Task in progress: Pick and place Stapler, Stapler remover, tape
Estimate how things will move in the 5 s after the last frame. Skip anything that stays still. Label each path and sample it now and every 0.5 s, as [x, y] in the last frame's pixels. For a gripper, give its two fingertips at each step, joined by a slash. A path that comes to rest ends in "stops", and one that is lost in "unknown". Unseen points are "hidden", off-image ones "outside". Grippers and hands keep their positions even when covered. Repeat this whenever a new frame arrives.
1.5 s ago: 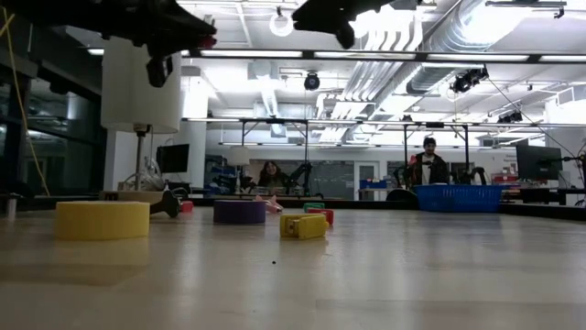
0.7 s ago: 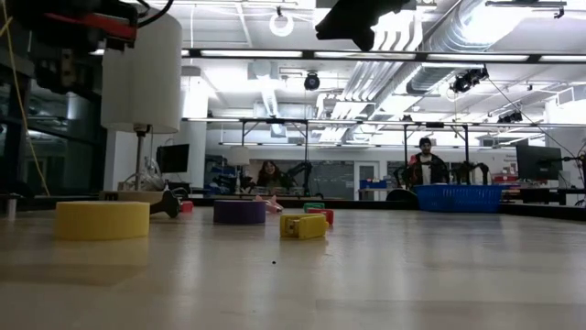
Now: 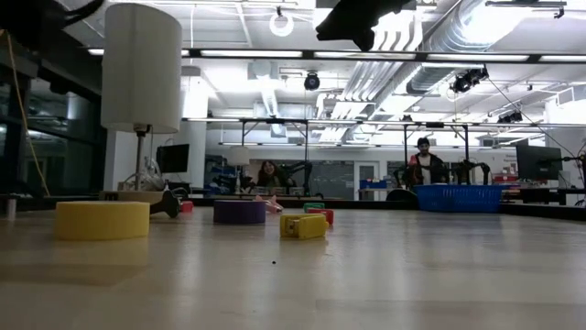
robot's left gripper: outside outside outside outside outside outside outside [87, 65]/[92, 47] [118, 23]/[122, 4] [114, 25]/[118, 7] [109, 27]/[113, 9]
robot's right gripper: [316, 30]/[317, 36] [316, 30]/[317, 36] [316, 29]/[317, 35] [316, 27]/[317, 33] [316, 27]/[317, 33] [316, 28]/[317, 35] [328, 57]/[332, 62] [320, 116]/[331, 125] [304, 167]/[319, 168] [305, 200]/[320, 199] [305, 203]/[321, 202]

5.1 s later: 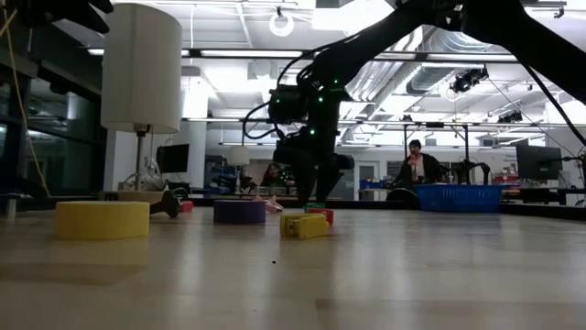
small green stapler: [314, 207] [314, 207] [314, 207] [314, 207] [314, 207] [320, 205] [302, 158] [272, 75] [251, 16] hidden hidden
robot's left gripper: [109, 27]/[112, 9] [108, 27]/[112, 9] [107, 27]/[110, 8] [106, 27]/[110, 8] [106, 27]/[110, 8] [107, 26]/[111, 6] [123, 17]/outside outside outside outside outside
robot's right gripper: [305, 206]/[320, 205] [307, 215]/[322, 214] [314, 217]/[322, 216] [319, 218]/[324, 217] [319, 218]/[323, 217] [323, 211]/[325, 211] [308, 166]/[308, 168] [275, 76]/[275, 80] outside outside outside

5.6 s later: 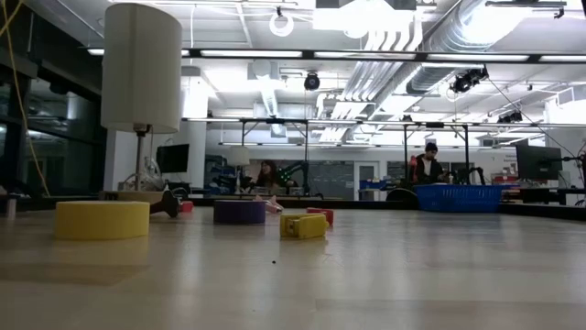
robot's right gripper: outside outside outside outside outside outside outside [280, 8]/[282, 16] [282, 17]/[284, 24] stops

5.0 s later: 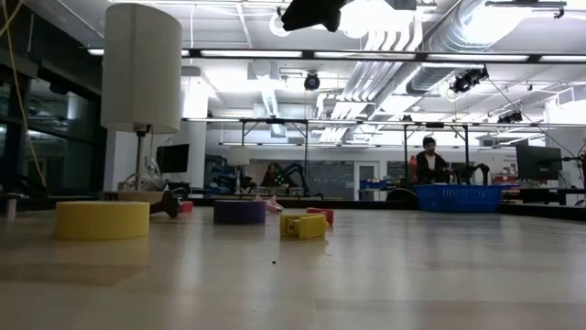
robot's left gripper: outside outside outside outside outside [24, 20]/outside [14, 23]/outside [12, 22]/outside [3, 16]/outside stops
robot's right gripper: [284, 21]/[285, 28] [283, 21]/[285, 27] [284, 21]/[285, 27] [286, 29]/[288, 34] [279, 66]/[290, 76] [264, 140]/[281, 143] [261, 191]/[281, 192] [257, 194]/[278, 195] [254, 197]/[276, 199] [256, 209]/[276, 207] [260, 210]/[276, 208]

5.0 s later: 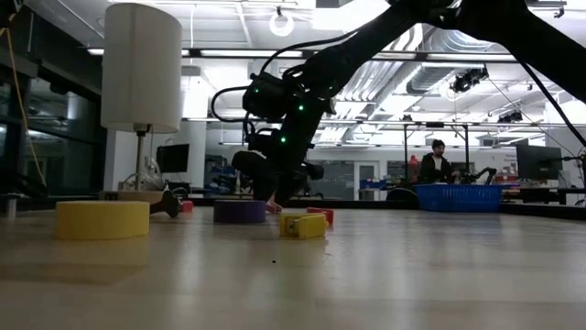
pink staple remover: [268, 204] [271, 192] [274, 179] [277, 167] [311, 120] [377, 90] [436, 70] hidden hidden hidden hidden
robot's left gripper: [1, 17]/outside [0, 17]/outside outside [5, 16]/outside [7, 16]/outside [23, 8]/outside outside outside outside stops
robot's right gripper: [260, 210]/[276, 208] [265, 211]/[275, 210] [264, 209]/[270, 210] [269, 165]/[274, 168] [304, 118]/[307, 122] [379, 109]/[377, 113] [476, 66]/[471, 73] outside outside outside outside

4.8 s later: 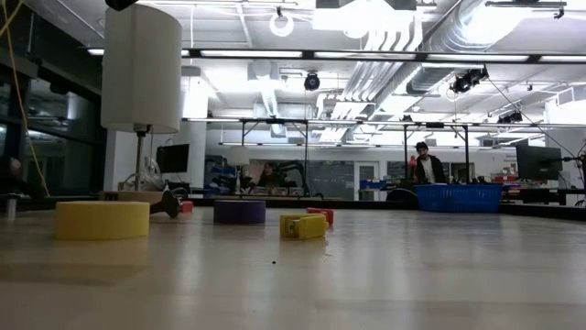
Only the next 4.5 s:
robot's right gripper: outside outside outside outside outside outside [515, 57]/[515, 79] [367, 91]/[388, 108] [315, 160]/[349, 176] [300, 195]/[334, 203]

